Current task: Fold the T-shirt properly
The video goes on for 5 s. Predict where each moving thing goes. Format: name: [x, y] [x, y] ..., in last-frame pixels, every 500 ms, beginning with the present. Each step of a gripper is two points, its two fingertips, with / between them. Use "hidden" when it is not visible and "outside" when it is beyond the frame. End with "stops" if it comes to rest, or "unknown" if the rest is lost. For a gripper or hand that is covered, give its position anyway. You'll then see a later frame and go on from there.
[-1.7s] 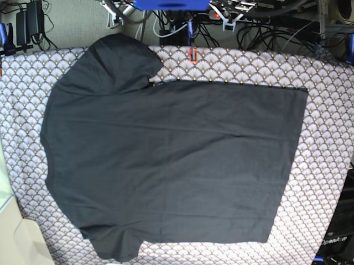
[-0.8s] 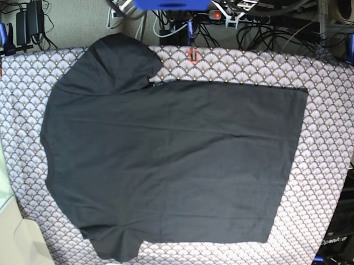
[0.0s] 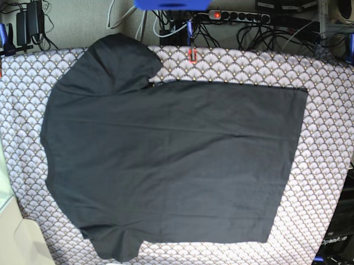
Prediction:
robot's left gripper: outside outside [276, 33]/[274, 33] [302, 70]/[300, 70] [303, 85]/[301, 85] [306, 89]/[304, 89] [307, 92]/[304, 92] [307, 91]/[304, 91] [306, 107]/[304, 107] [311, 91]/[302, 94] [311, 89]/[297, 94]
robot's right gripper: outside outside [76, 37]/[75, 37] [92, 64]/[84, 66] [79, 76]/[71, 78] [77, 68]/[67, 68] [85, 63]/[75, 63] [92, 67]/[87, 66] [90, 66]/[90, 66] [92, 67]/[91, 67] [96, 67]/[96, 67]

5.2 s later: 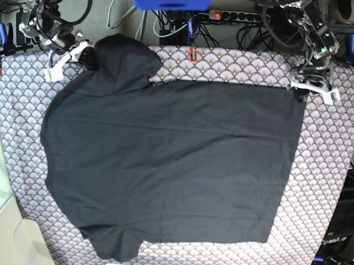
dark grey T-shirt: [165, 154] [164, 154] [163, 155] [163, 166] [164, 178] [165, 182] stops
robot's left gripper: [310, 94]/[297, 100] [302, 97]/[301, 98] [305, 116]/[304, 116] [306, 147]/[306, 147] [297, 161]/[297, 162] [298, 176]/[298, 176] [286, 180]/[285, 180] [292, 189]/[291, 190] [290, 176]/[288, 178] [304, 176]/[294, 181] [305, 155]/[295, 159]
robot's right gripper: [96, 67]/[95, 67] [95, 67]/[95, 67] [83, 86]/[83, 86] [70, 132]/[69, 132] [78, 161]/[77, 161] [80, 180]/[79, 180] [77, 191]/[76, 191] [76, 198]/[76, 198] [84, 171]/[83, 171] [74, 162]/[72, 163] [72, 151]/[69, 152]

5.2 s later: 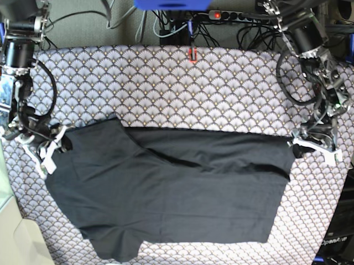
robot's left gripper: [305, 153]/[295, 157] [304, 150]/[294, 154] [304, 150]/[294, 154] [307, 149]/[297, 153] [308, 151]/[298, 155] [308, 151]/[298, 155] [308, 152]/[298, 156] [308, 152]/[298, 156] [308, 152]/[298, 156] [308, 152]/[298, 156] [313, 156]/[302, 160]
robot's right gripper: [71, 148]/[68, 149] [75, 140]/[67, 142] [76, 139]/[66, 142] [81, 139]/[78, 139] [77, 162]/[76, 162] [83, 188]/[82, 188] [82, 154]/[81, 154] [75, 155]/[64, 156] [78, 142]/[67, 144] [76, 143]/[75, 143] [72, 178]/[71, 178]

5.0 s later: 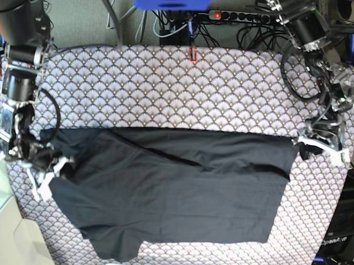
robot's left gripper: [312, 156]/[302, 159] [316, 157]/[305, 161] [316, 155]/[305, 158] [316, 155]/[305, 158] [314, 159]/[303, 162] [325, 137]/[313, 142] [327, 136]/[314, 141] [325, 135]/[313, 140] [309, 148]/[296, 154] [301, 145]/[290, 151] [299, 145]/[288, 151]
robot's right gripper: [72, 175]/[72, 176] [84, 195]/[83, 195] [89, 199]/[83, 200] [94, 189]/[77, 191] [64, 170]/[51, 170] [51, 139]/[38, 139] [60, 142]/[48, 141] [59, 142]/[58, 142] stops

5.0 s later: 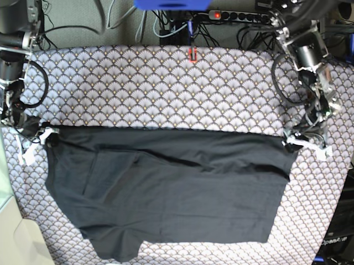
dark grey T-shirt: [165, 185] [165, 185] [169, 178] [177, 160] [178, 150] [178, 145] [177, 143] [177, 141] stops
robot's left gripper: [299, 145]/[287, 151] [292, 145]/[291, 145] [301, 143]/[300, 144] [316, 105]/[315, 105] [316, 98]/[315, 99] [320, 98]/[320, 99] [321, 98]/[320, 99] [321, 93]/[320, 94] [325, 93]/[317, 96] [327, 100]/[319, 103] [333, 119]/[324, 123]
robot's right gripper: [59, 142]/[58, 142] [59, 142]/[58, 142] [64, 129]/[63, 129] [66, 117]/[65, 117] [71, 100]/[69, 100] [70, 92]/[69, 93] [67, 83]/[65, 84] [66, 82]/[65, 82] [66, 81]/[57, 83] [40, 82]/[26, 82] [44, 147]/[29, 151]

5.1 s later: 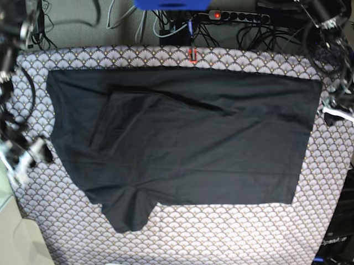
robot's left gripper: [334, 123]/[326, 126] [340, 128]/[330, 131] [351, 119]/[342, 122] [351, 116]/[342, 120] [352, 118]/[342, 121] [339, 164]/[325, 169] [324, 169]/[310, 174] [321, 157]/[307, 162] [333, 148]/[318, 151] [342, 139]/[326, 141] [352, 123]/[337, 127]
robot's right gripper: [55, 162]/[40, 166] [78, 191]/[65, 191] [86, 177]/[73, 177] [88, 173]/[75, 173] [82, 170]/[81, 170] [80, 170]/[80, 170] [75, 177]/[74, 177] [67, 180]/[64, 180] [59, 184]/[47, 182] [69, 172]/[57, 170] [76, 167]/[63, 165]

